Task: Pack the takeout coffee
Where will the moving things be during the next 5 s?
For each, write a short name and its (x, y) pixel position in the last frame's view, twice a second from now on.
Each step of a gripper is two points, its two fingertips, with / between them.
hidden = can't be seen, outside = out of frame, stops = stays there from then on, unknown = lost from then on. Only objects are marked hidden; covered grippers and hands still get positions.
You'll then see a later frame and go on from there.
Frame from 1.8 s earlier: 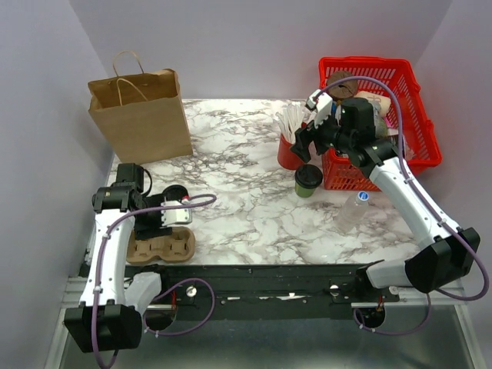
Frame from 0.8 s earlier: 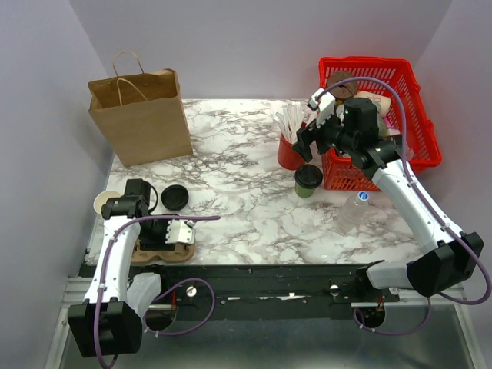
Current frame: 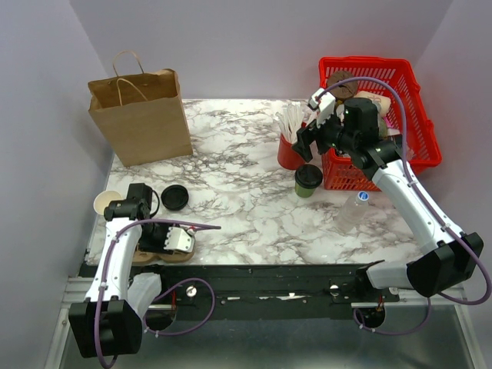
cardboard cup carrier: (160, 244) (160, 243) (160, 241) (163, 220) (185, 194) (208, 181) (205, 188) (210, 194) stops
robot's left gripper: (162, 238)/(159, 250) (161, 240)/(158, 249) (157, 233)/(156, 242) (160, 205)/(161, 214) (175, 181)/(179, 189) (208, 177)/(213, 180) (203, 185)/(210, 185) (199, 188)/(211, 188) (191, 123)/(204, 134) (120, 111)/(139, 127) (100, 96)/(118, 113)
robot's right gripper: (293, 146)/(312, 128) (293, 146)/(312, 128) (292, 141)/(311, 123) (290, 136)/(310, 118) (290, 130)/(310, 112) (290, 124)/(311, 104) stops

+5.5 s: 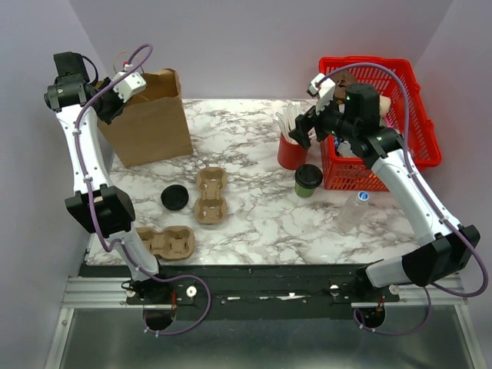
brown paper bag: (142, 117) (173, 91) (223, 104) (255, 138) (260, 150) (263, 156) (261, 164) (270, 178) (273, 183) stops
green coffee cup with black lid: (307, 181) (307, 181) (307, 181) (311, 178) (312, 172) (312, 169) (312, 169) (312, 169) (312, 169) (312, 169) hidden
robot's left gripper: (120, 111)/(121, 112) (144, 86)/(144, 86) (189, 88)/(189, 88) (219, 138)/(219, 138) (233, 158)/(233, 158) (227, 147)/(227, 147) (228, 158)/(228, 158) (235, 163)/(235, 167) (230, 137)/(236, 165) (193, 113)/(218, 133) (180, 136)/(206, 147)
robot's right gripper: (290, 133)/(309, 114) (290, 132)/(309, 113) (305, 94)/(332, 76) (314, 80)/(344, 63) (315, 79)/(346, 63) (314, 82)/(344, 66) (307, 88)/(334, 70) (294, 116)/(313, 98) (293, 127)/(310, 107) (302, 142)/(315, 120) (296, 158)/(304, 136)

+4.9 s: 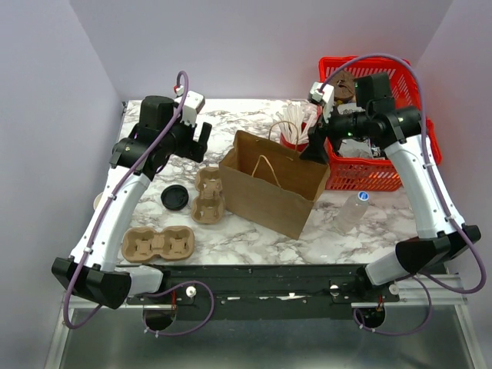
brown paper bag: (273, 184) (273, 184) (276, 183) (281, 184) (285, 183) stops
robot's left gripper: (180, 136)/(206, 147) (180, 142)/(204, 155) (192, 175)/(205, 195) (196, 186)/(203, 202) (199, 180)/(213, 183) (201, 190)/(215, 191) (202, 194)/(216, 196) stops
robot's right gripper: (299, 156)/(309, 134) (289, 156)/(295, 138) (292, 148)/(292, 148) (293, 149)/(293, 149) (299, 149)/(299, 149) stops

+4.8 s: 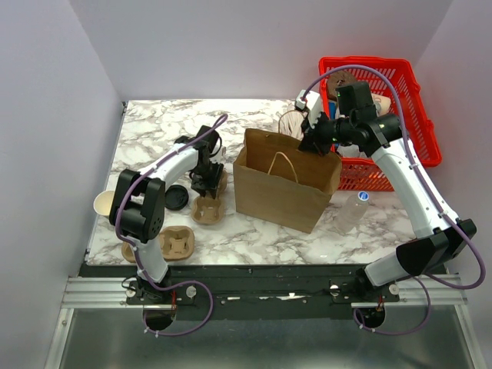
brown paper bag: (285, 181) (283, 180) (272, 176) (251, 152) (243, 161) (243, 162) (254, 163) (257, 174) (259, 181) (262, 183) (263, 185)
cardboard cup carrier: (210, 195) (204, 194) (195, 175) (173, 116) (181, 101) (219, 115) (243, 147) (259, 163) (266, 170) (264, 169) (262, 166)
robot's left gripper: (205, 195)/(214, 197) (206, 196)/(213, 197) (192, 175)/(199, 175) (169, 119)/(177, 120) (178, 104)/(186, 109) (214, 116)/(220, 125) (233, 145)/(236, 155) (247, 158)/(247, 169) (251, 166)/(250, 176) (251, 165)/(249, 174) (249, 159)/(248, 169)
robot's right gripper: (299, 147)/(299, 147) (299, 147)/(299, 147) (286, 145)/(286, 145) (264, 125)/(264, 125) (252, 134)/(252, 134) (252, 134)/(252, 134) (260, 143)/(260, 143) (266, 150)/(266, 150) (268, 155)/(268, 155) (269, 157)/(269, 157) (270, 158)/(270, 158)

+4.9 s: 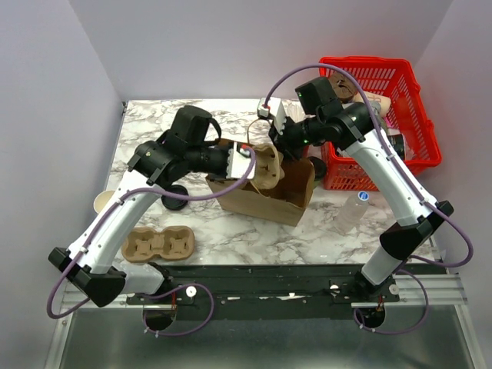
brown paper bag: (263, 184) (262, 188) (261, 187) (261, 180) (257, 181) (258, 185) (261, 180) (264, 174) (264, 176) (261, 180) (259, 177)
cardboard cup carrier: (262, 167) (262, 164) (258, 172) (260, 183) (258, 180) (257, 181) (263, 180) (269, 179) (265, 177) (266, 182) (264, 181)
robot's left gripper: (249, 164)/(248, 174) (257, 161)/(256, 170) (249, 171)/(247, 180) (249, 175)/(246, 184) (248, 161)/(245, 170) (244, 160)/(240, 168) (244, 159)/(240, 167) (262, 172)/(256, 179) (252, 161)/(248, 169) (253, 171)/(249, 179) (249, 170)/(246, 178)
robot's right gripper: (270, 158)/(270, 158) (273, 157)/(273, 157) (273, 157)/(273, 157) (265, 151)/(265, 151) (265, 154)/(265, 154) (269, 159)/(269, 159) (272, 157)/(272, 157) (263, 148)/(263, 148) (266, 149)/(266, 149) (264, 157)/(264, 157) (262, 155)/(262, 155)

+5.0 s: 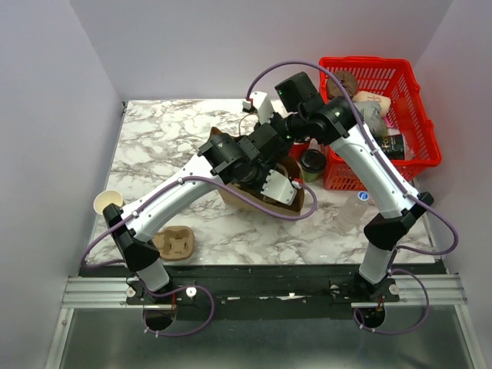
cardboard cup carrier: (264, 181) (264, 181) (263, 180) (259, 171) (251, 159) (249, 154) (247, 153) (245, 154) (247, 160) (251, 171) (253, 181)
robot's left gripper: (249, 170)/(246, 178) (250, 169)/(247, 176) (251, 169)/(248, 177) (244, 158)/(242, 166) (237, 150)/(237, 158) (236, 149)/(238, 157) (238, 148)/(239, 156) (237, 148)/(239, 156) (237, 156)/(237, 164) (246, 169)/(244, 177) (243, 171)/(241, 178)
robot's right gripper: (262, 155)/(262, 155) (266, 153)/(266, 153) (265, 152)/(265, 152) (264, 154)/(276, 134) (288, 129)/(306, 105) (269, 165)/(273, 146) (258, 166)/(261, 147) (254, 165)/(254, 160) (253, 195)/(251, 189) (266, 199)/(264, 175) (276, 154)/(286, 124)

